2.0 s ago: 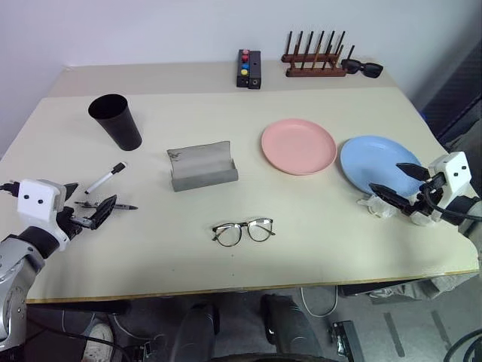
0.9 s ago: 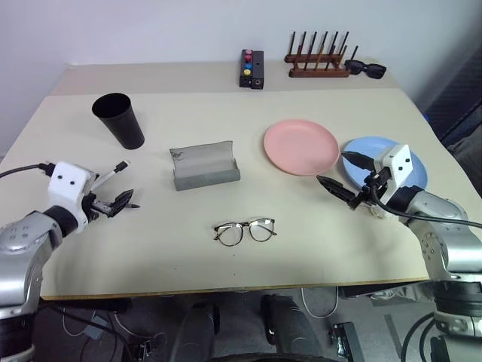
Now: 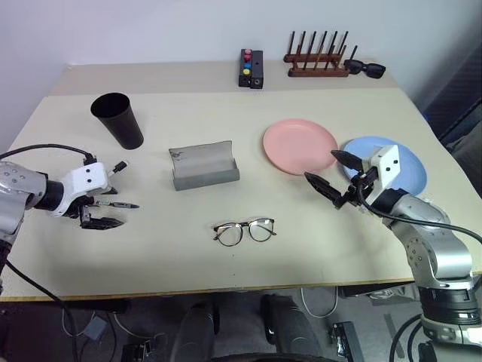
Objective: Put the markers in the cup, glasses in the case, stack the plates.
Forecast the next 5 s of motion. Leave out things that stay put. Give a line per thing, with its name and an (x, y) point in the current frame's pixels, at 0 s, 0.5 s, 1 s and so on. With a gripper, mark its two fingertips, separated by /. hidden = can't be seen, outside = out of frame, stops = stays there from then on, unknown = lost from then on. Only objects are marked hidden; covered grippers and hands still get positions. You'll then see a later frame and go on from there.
black pen: (108, 205) (108, 205) (109, 173) (111, 72) (68, 45) (83, 67) (95, 85) hidden hidden hidden hidden
left gripper: (118, 192)/(124, 223) (123, 200)/(123, 219) (118, 163)/(120, 168) (112, 57)/(116, 60) (60, 26)/(65, 28) (77, 57)/(82, 58) (92, 81)/(97, 81) (75, 79)/(112, 79) (67, 75)/(105, 84) (88, 146)/(115, 164) (105, 174)/(119, 186)
right gripper: (331, 151)/(304, 173) (310, 170)/(291, 198) (267, 172)/(251, 207) (246, 149)/(228, 184) (234, 126)/(211, 160) (231, 125)/(207, 160) (229, 124)/(205, 159) (229, 124)/(205, 159) (230, 126)/(206, 161) (225, 133)/(204, 169) (225, 140)/(204, 176)

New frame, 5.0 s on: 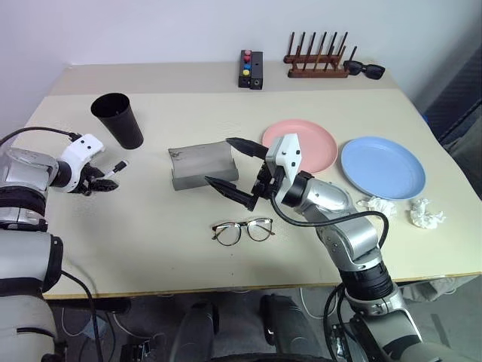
white marker with black cap: (106, 177) (137, 165) (135, 124) (116, 104) (97, 85) (94, 84) (99, 90) hidden (127, 123) stops
left gripper: (105, 174)/(119, 186) (137, 165)/(141, 169) (133, 127)/(137, 129) (115, 109)/(120, 110) (96, 91)/(102, 91) (94, 90)/(100, 90) (92, 91)/(105, 90) (84, 91)/(111, 90) (160, 130)/(184, 153) (197, 173)/(205, 201) (200, 189)/(203, 192)
right gripper: (225, 140)/(204, 176) (226, 141)/(205, 177) (226, 133)/(203, 169) (224, 129)/(200, 165) (222, 126)/(198, 161) (221, 124)/(197, 161) (221, 124)/(197, 161) (221, 124)/(197, 161) (273, 140)/(250, 170) (271, 152)/(249, 183) (269, 153)/(245, 185)

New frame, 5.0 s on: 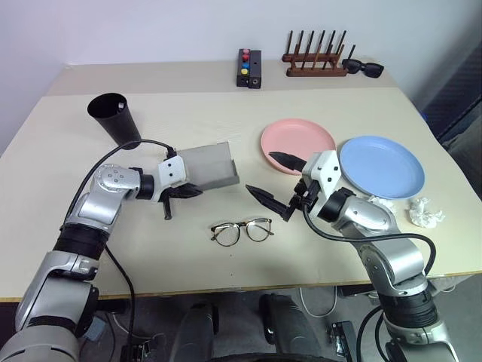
gray glasses case: (203, 169) (205, 175) (207, 182) stops
clear-lens eyeglasses: (243, 232) (243, 232) (243, 232) (243, 232) (243, 232) (243, 232) (243, 229) (236, 214) (209, 167) (210, 181) (212, 191)
left gripper: (200, 189)/(203, 192) (207, 181)/(209, 193) (213, 174)/(215, 193) (237, 196)/(237, 218) (245, 215)/(244, 236) (246, 215)/(246, 235) (246, 222)/(246, 226) (238, 209)/(239, 213) (210, 162)/(211, 166) (211, 177)/(212, 182) (211, 183)/(211, 193)
right gripper: (269, 153)/(245, 185) (275, 164)/(254, 197) (281, 176)/(263, 209) (284, 181)/(267, 215) (285, 186)/(268, 219) (285, 202)/(274, 241) (285, 198)/(273, 235) (286, 198)/(274, 235) (286, 199)/(274, 236) (284, 200)/(271, 237) (281, 200)/(268, 237)

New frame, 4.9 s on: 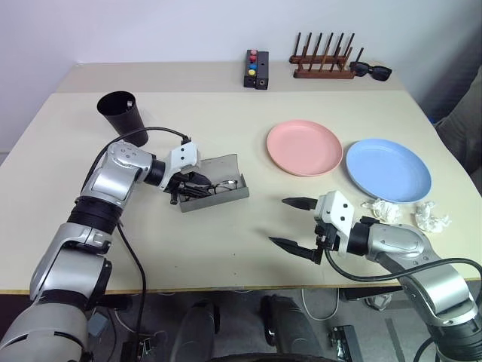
gray glasses case: (208, 183) (210, 187) (213, 190) stops
blue plate: (383, 167) (383, 167) (383, 167) (384, 168) (386, 169) (389, 170) (394, 167) (392, 162) (356, 155) (321, 149) (307, 146)
left gripper: (212, 183)/(212, 195) (210, 180)/(210, 188) (209, 176)/(209, 181) (213, 179)/(213, 183) (221, 185)/(221, 189) (229, 191)/(229, 195) (241, 198)/(241, 201) (250, 199)/(250, 202) (253, 188)/(254, 191) (257, 177)/(258, 180) (271, 177)/(272, 180)
right gripper: (282, 200)/(268, 237) (279, 199)/(267, 237) (277, 199)/(265, 236) (291, 196)/(277, 230) (327, 192)/(310, 216) (364, 187)/(342, 201) (379, 185)/(365, 192) (379, 182)/(373, 187) (372, 168)/(358, 181) (364, 154)/(344, 175) (383, 181)/(359, 197)

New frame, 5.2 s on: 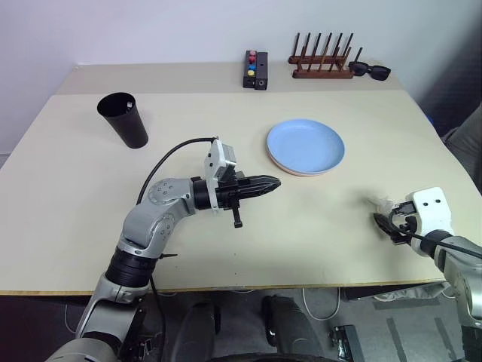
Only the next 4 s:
crumpled white tissue: (384, 209) (367, 180) (313, 147) (313, 161) (307, 160) stops
crumpled white tissue: hidden hidden (436, 222) (433, 219) (426, 213) (379, 167) (331, 145) (320, 151) (320, 152)
left gripper: (280, 180)/(281, 183) (272, 180)/(273, 183) (261, 180)/(262, 183) (286, 187)/(286, 191) (303, 199)/(304, 202) (277, 185)/(278, 188) (253, 173)/(254, 176) (200, 172)/(202, 176) (145, 182)/(148, 186)
right gripper: (398, 203)/(374, 213) (375, 180)/(366, 182) (335, 144)/(319, 150) (407, 166)/(377, 174) (432, 209)/(416, 214) (386, 172)/(378, 176) (341, 143)/(326, 151) (352, 162)/(334, 175) (372, 170)/(355, 185)

